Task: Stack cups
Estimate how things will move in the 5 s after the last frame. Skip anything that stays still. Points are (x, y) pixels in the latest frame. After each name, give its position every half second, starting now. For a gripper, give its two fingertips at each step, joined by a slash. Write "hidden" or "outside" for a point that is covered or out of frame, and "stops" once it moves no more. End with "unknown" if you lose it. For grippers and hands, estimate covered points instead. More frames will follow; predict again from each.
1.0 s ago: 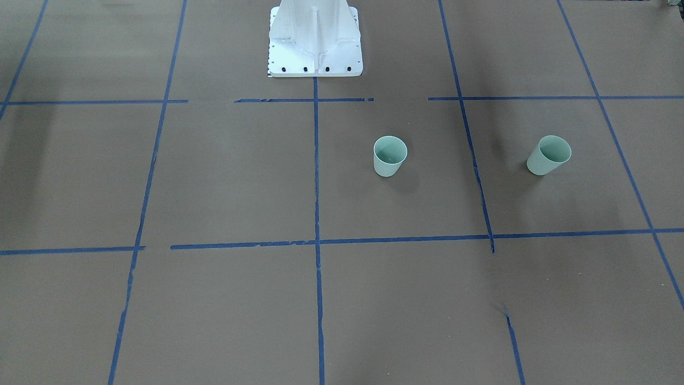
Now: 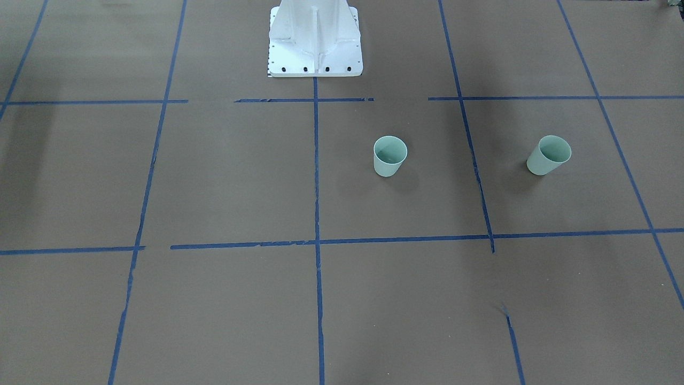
mint green cup: (548, 155) (548, 155) (548, 155) (548, 155) (541, 154) (534, 153) (493, 150) (423, 146) (408, 147) (399, 149) (391, 151)
robot's left gripper: outside outside/(649, 126) (620, 146)/(585, 146) (586, 151)/(554, 151) (567, 153)/(556, 153) (557, 151)/(557, 151) (521, 155)/(520, 156) (438, 141)/(437, 141) (411, 132)/(410, 132) (408, 132)/(407, 133) (419, 122)/(394, 132)

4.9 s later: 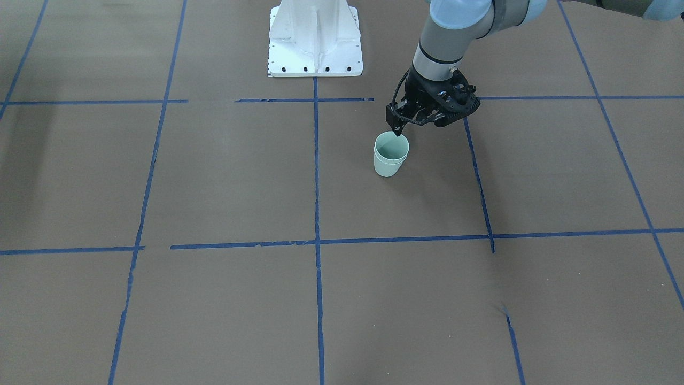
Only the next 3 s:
robot's left gripper: (417, 124)/(396, 133) (459, 131)/(423, 140) (585, 143)/(541, 143) outside/(671, 116) outside stops

